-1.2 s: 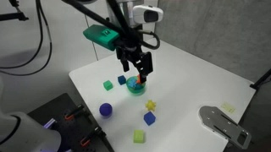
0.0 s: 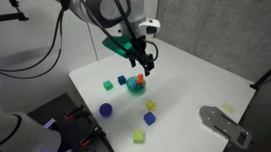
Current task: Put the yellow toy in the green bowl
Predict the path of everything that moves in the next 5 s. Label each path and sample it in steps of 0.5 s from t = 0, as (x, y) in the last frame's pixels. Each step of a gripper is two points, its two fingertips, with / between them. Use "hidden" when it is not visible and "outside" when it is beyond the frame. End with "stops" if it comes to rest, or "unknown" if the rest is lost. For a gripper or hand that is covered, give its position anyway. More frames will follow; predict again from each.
yellow spiky toy: (150, 106) (150, 106) (150, 106) (150, 106) (150, 106) (150, 106) (152, 103) (152, 92) (147, 82) (138, 80) (132, 80)
gripper: (147, 76)/(134, 68) (148, 84)/(138, 76) (151, 91)/(142, 82) (155, 100)/(146, 92) (153, 105)/(145, 97) (154, 106)/(145, 99) (155, 104)/(150, 101) (157, 92)/(153, 90) (150, 80)/(146, 78) (139, 79)/(135, 76) (134, 80)/(130, 78)

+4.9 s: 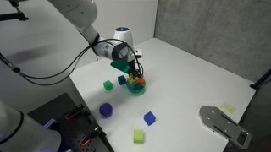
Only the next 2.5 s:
yellow spiky toy: (131, 79) (132, 82) (133, 85) stops
gripper: (134, 79)/(131, 77) (134, 82)/(130, 79) (138, 81)/(129, 76) (142, 75)/(132, 70) (141, 66)/(128, 61) (140, 61)/(126, 56)

